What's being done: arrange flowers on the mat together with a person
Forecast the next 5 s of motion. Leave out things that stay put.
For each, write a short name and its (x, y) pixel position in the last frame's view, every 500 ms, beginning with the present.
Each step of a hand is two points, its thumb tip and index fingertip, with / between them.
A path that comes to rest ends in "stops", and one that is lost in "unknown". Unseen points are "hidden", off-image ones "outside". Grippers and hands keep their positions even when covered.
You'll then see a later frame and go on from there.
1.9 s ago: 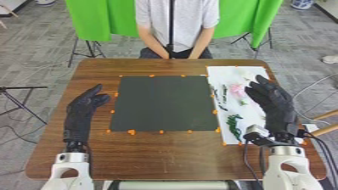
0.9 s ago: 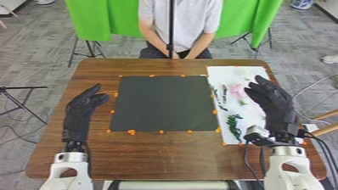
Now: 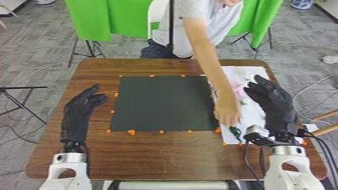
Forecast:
bushy green leaf sprig: (234, 127) (234, 127) (147, 115) (133, 114) stops
right robot hand: (244, 89)/(255, 76) (243, 89)/(254, 77) (243, 89)/(254, 77) (242, 89)/(253, 77) (241, 89)/(252, 78) (252, 95)/(264, 85) (265, 104)/(279, 95) (278, 112)/(294, 105) (281, 120)/(293, 114) (281, 128)/(288, 123) (280, 135)/(285, 131)
human hand on the left: (238, 119)/(233, 125) (238, 122)/(234, 127) (149, 110)/(145, 111) (134, 112)/(129, 113) (176, 102)/(169, 102) outside outside outside outside outside outside

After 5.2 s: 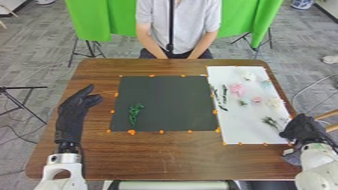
olive branched sprig: (278, 126) (261, 96) (194, 84) (174, 99) (165, 110) (163, 116) (159, 116) (163, 112) (169, 108) (168, 108) (164, 111)
right robot hand: (280, 135)/(285, 131) (268, 101)/(274, 103) (202, 90)/(206, 93) (181, 105)/(186, 107) (171, 115)/(176, 117) (169, 121)/(174, 122) (165, 120)/(170, 121) (166, 115)/(172, 117) (168, 111)/(174, 113) stops

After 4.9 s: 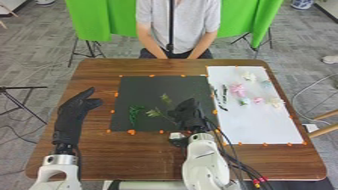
right robot hand: (168, 113)/(175, 111) (166, 116)/(174, 111) (167, 114)/(176, 109) (170, 114)/(178, 109) (166, 115)/(177, 110) (160, 115)/(173, 110) (160, 115)/(172, 109) (161, 110)/(171, 104) (173, 105)/(186, 100) (171, 113)/(185, 108) (170, 110)/(184, 105)

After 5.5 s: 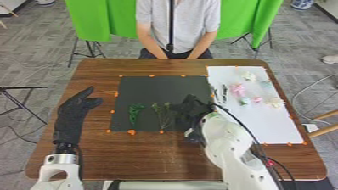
dark forked sprig: (220, 97) (220, 97) (220, 97) (219, 98) (213, 103) (205, 107) (196, 111) (189, 115) stops
left robot hand: (102, 100)/(93, 87) (102, 100)/(93, 87) (103, 101)/(94, 88) (101, 101)/(92, 89) (90, 104)/(80, 91) stops
right robot hand: (169, 107)/(183, 103) (198, 105)/(213, 96) (227, 103)/(243, 89) (252, 101)/(268, 83) (256, 98)/(273, 81) (257, 99)/(274, 83) (256, 101)/(274, 85) (257, 105)/(274, 86) (256, 104)/(267, 88) (245, 96)/(255, 90) (238, 98)/(247, 91)
human hand on the left: outside outside outside (207, 56)/(203, 61) (208, 91)/(204, 94) (209, 80)/(207, 83) (210, 59)/(210, 62) (211, 41)/(213, 45) outside outside (179, 52)/(179, 59)

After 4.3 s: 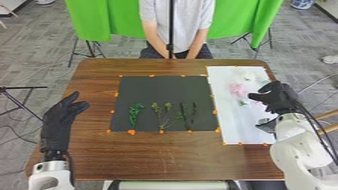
small pale blue flower: (243, 101) (243, 101) hidden hidden (245, 80) (195, 57) (146, 78) (121, 101) (124, 108) (124, 112) (120, 111)
left robot hand: (89, 105)/(78, 92) (89, 105)/(79, 92) (90, 105)/(79, 92) (90, 105)/(79, 92) (89, 105)/(78, 92) (82, 105)/(70, 92) (74, 107)/(61, 96) (74, 108)/(60, 97) (82, 106)/(69, 95) stops
right robot hand: (249, 96)/(259, 91) (239, 96)/(250, 89) (237, 102)/(246, 96) (237, 105)/(243, 98) (240, 88)/(245, 81) (183, 54)/(194, 54) (140, 77)/(143, 74) (120, 102)/(116, 95) (122, 107)/(117, 98) (122, 106)/(115, 96) (148, 98)/(148, 86)
human hand on the right: outside (176, 54)/(174, 60) (175, 48)/(175, 57) outside outside outside outside (180, 25)/(177, 25) (180, 55)/(180, 61) (182, 56)/(183, 61) (187, 55)/(189, 61)

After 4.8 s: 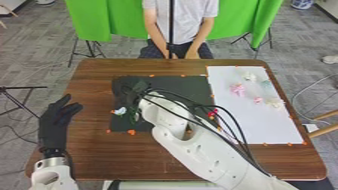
small pink flower: (257, 100) (257, 100) (257, 100) (257, 100) (257, 100) (225, 100) (170, 99) (137, 99) stops
left robot hand: (82, 106)/(70, 95) (85, 108)/(74, 96) (88, 109)/(78, 97) stops
right robot hand: (119, 102)/(114, 92) (190, 91)/(200, 76) (261, 79)/(286, 59) (272, 87)/(297, 69) (268, 101)/(290, 84) (265, 105)/(285, 89) (262, 102)/(282, 86) (262, 102)/(281, 86) (264, 105)/(283, 89) (266, 108)/(285, 92) (280, 108)/(291, 89)
human hand on the left: (176, 55)/(176, 60) (187, 53)/(187, 59) (199, 52)/(198, 58) (223, 69)/(221, 73) (250, 90)/(247, 93) (228, 99)/(224, 100) (174, 99)/(169, 99) (146, 101)/(140, 100) (164, 95)/(158, 96) (202, 47)/(199, 53) outside
human hand on the right: (186, 57)/(189, 62) (189, 53)/(189, 59) (192, 49)/(190, 56) outside outside outside outside outside outside outside outside

